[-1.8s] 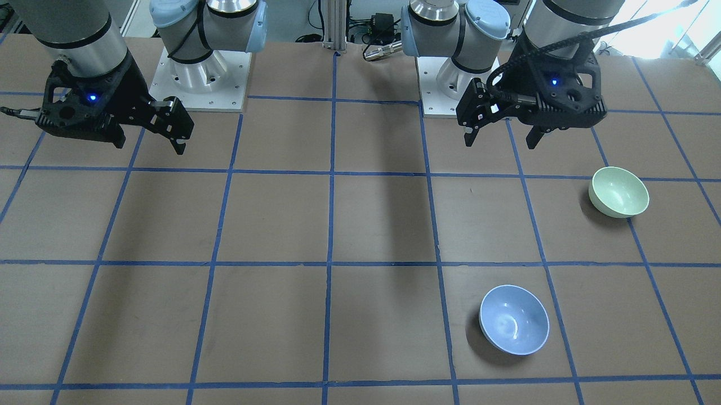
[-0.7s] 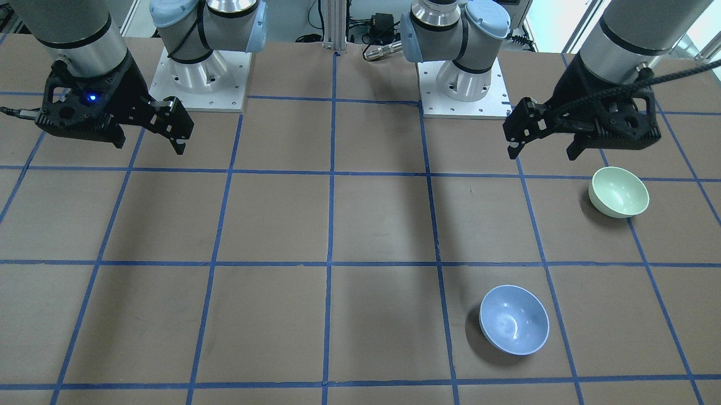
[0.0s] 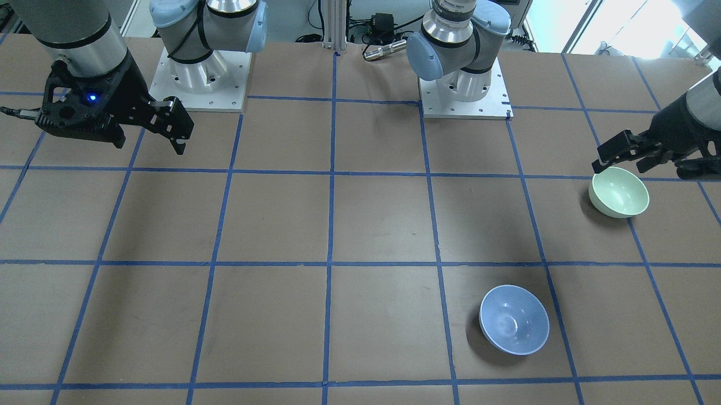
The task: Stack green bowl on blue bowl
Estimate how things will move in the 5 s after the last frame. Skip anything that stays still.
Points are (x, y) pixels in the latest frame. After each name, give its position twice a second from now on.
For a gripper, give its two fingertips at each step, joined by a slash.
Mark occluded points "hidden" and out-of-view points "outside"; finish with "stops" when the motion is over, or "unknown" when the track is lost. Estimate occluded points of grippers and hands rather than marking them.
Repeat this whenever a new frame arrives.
robot's left gripper: (634, 170)/(593, 170) (665, 177)/(627, 174) (671, 183)/(637, 179) (665, 192)/(633, 186) (655, 197)/(624, 190) (648, 198)/(618, 192) (643, 200)/(614, 194) (641, 199)/(614, 194) (633, 200)/(616, 196) (626, 199)/(621, 198) (627, 198)/(622, 197)

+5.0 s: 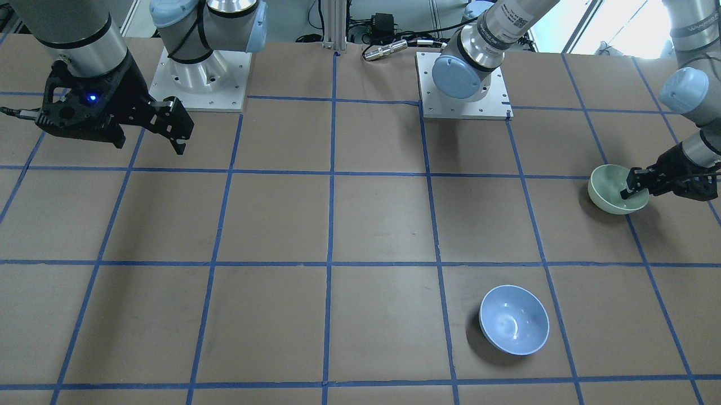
green bowl: (618, 189) (623, 191) (627, 193) (631, 195) (614, 234) (584, 274) (566, 292) (551, 305) (539, 314) (532, 314) (527, 315)
robot's left gripper: (627, 198)/(621, 197) (628, 197)/(624, 196) (635, 195)/(632, 194) (643, 205)/(639, 203) (624, 242)/(620, 241) (594, 279)/(591, 279) (564, 305)/(561, 305) (559, 313)/(555, 314) (549, 314)/(546, 314) (545, 311)/(542, 311) (544, 310)/(540, 311)

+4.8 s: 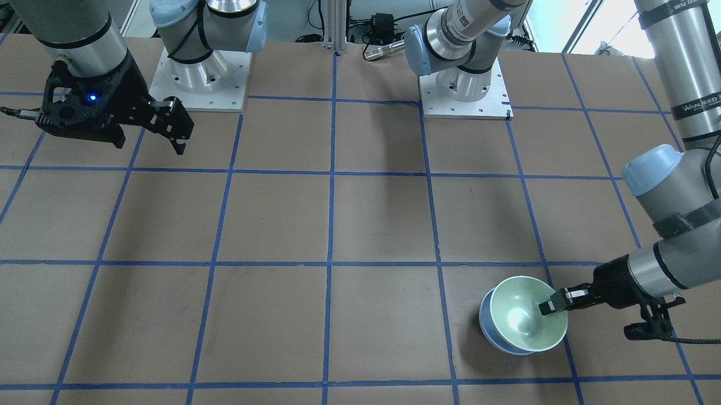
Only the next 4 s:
robot's left gripper: (544, 310)/(540, 311) (555, 310)/(538, 312) (565, 299)/(534, 302) (574, 253)/(530, 255) (551, 189)/(498, 190) (524, 150)/(469, 148) (526, 142)/(470, 141) (541, 139)/(485, 140) (539, 138)/(483, 138)

